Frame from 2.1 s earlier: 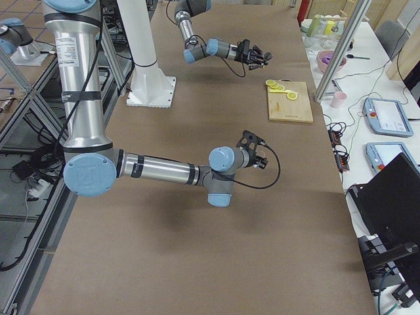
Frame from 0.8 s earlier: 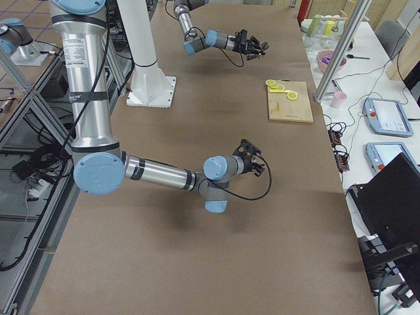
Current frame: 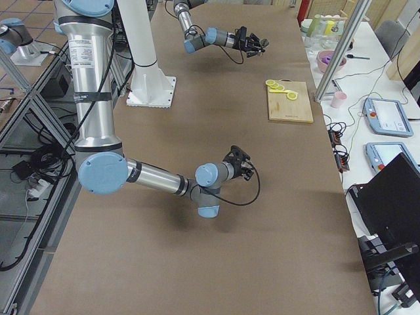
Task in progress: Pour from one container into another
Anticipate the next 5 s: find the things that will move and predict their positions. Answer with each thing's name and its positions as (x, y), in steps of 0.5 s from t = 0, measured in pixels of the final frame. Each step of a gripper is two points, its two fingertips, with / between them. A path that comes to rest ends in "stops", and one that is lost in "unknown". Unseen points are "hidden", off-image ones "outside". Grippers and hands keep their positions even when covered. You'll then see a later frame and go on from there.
steel jigger: (263, 46) (262, 44) (262, 43) (260, 40) (256, 36) (251, 33) (248, 30) (244, 27) (243, 28) (242, 30) (241, 32)
robot's left gripper: (264, 48)/(264, 51) (264, 48)/(264, 51) (264, 46)/(264, 49) (262, 42)/(262, 45) (257, 38)/(257, 40) (252, 34)/(252, 36) (248, 30)/(248, 32) (245, 28)/(245, 30) (244, 30)/(244, 32) (243, 33)/(243, 34) (242, 34)/(242, 36)
robot's right gripper: (245, 163)/(253, 169) (240, 166)/(248, 173) (239, 168)/(246, 174) (238, 168)/(246, 174) (237, 167)/(245, 173) (236, 168)/(244, 174) (235, 168)/(243, 174) (235, 166)/(243, 173) (234, 166)/(243, 172) (233, 165)/(243, 172) (230, 159)/(245, 169)

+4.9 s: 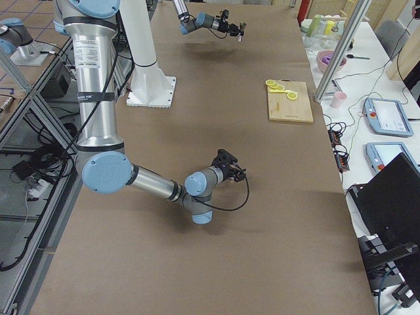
robot's right gripper: (230, 160)/(245, 170) (234, 158)/(249, 169) (245, 160)/(261, 171) (253, 163)/(270, 176) (264, 168)/(278, 185) (267, 170)/(277, 188) (260, 173)/(266, 192) (251, 175)/(254, 194) (240, 190)/(244, 210) (229, 201)/(233, 222) (230, 200)/(233, 222)

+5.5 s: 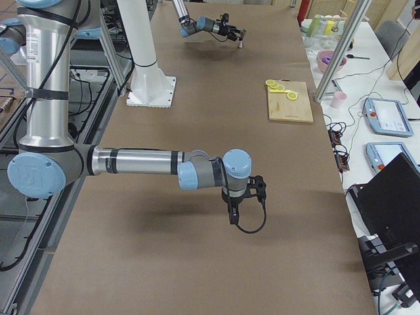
robot's left gripper: (240, 34)/(241, 41) (240, 32)/(240, 38) (239, 29)/(239, 36) (238, 24)/(238, 31) (238, 21)/(237, 28) (240, 20)/(238, 27) (240, 29)/(238, 35) (246, 34)/(244, 41) (259, 27)/(256, 35) (264, 12)/(260, 20) outside/(255, 6)
robot's right gripper: (230, 198)/(232, 220) (230, 198)/(233, 220) (231, 199)/(233, 221) (231, 198)/(234, 220) (231, 194)/(234, 216) (232, 190)/(235, 212) (235, 186)/(239, 208) stops

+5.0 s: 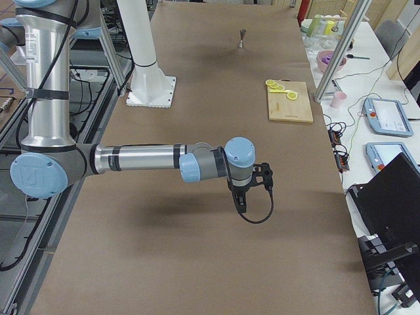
robot's left gripper: outside/(254, 5) outside outside outside outside stops

